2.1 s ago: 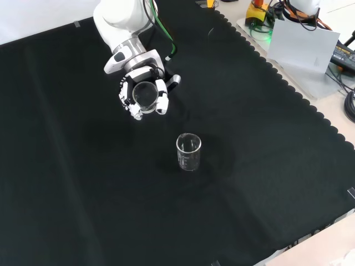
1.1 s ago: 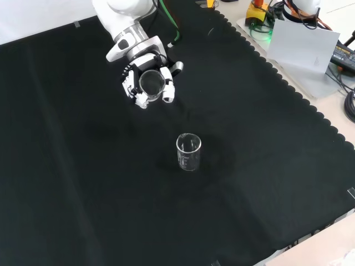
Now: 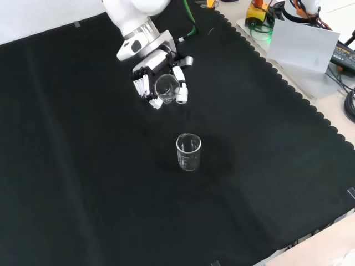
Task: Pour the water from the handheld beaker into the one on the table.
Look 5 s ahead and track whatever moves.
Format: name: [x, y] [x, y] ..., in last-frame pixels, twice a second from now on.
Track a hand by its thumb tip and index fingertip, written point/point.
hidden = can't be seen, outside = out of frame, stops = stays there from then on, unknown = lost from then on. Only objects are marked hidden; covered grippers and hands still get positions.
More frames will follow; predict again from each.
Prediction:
clear glass beaker with water: [167, 89] [171, 98] [174, 106] [177, 111] [179, 114] [181, 116] [183, 118] [184, 119] [185, 119] stops
white five-fingered robot hand: [181, 101]/[158, 107] [185, 110]/[163, 117] [188, 117]/[166, 125] [191, 122]/[170, 130] [192, 124]/[172, 133] [194, 126]/[174, 136] [196, 128]/[176, 138] [197, 128]/[177, 138] stops

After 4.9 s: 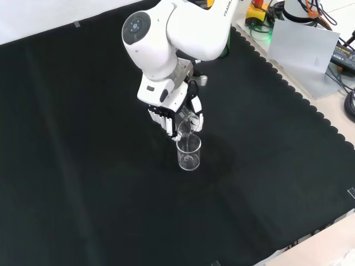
clear glass beaker with water: [186, 121] [188, 124] [190, 126] [189, 126] [189, 125] [189, 126] [190, 126] stops
white five-fingered robot hand: [197, 129]/[179, 139] [199, 132]/[181, 143] [201, 134]/[183, 144] [200, 134]/[183, 144] [200, 133]/[182, 144] [200, 133]/[183, 144] [201, 133]/[184, 144] stops

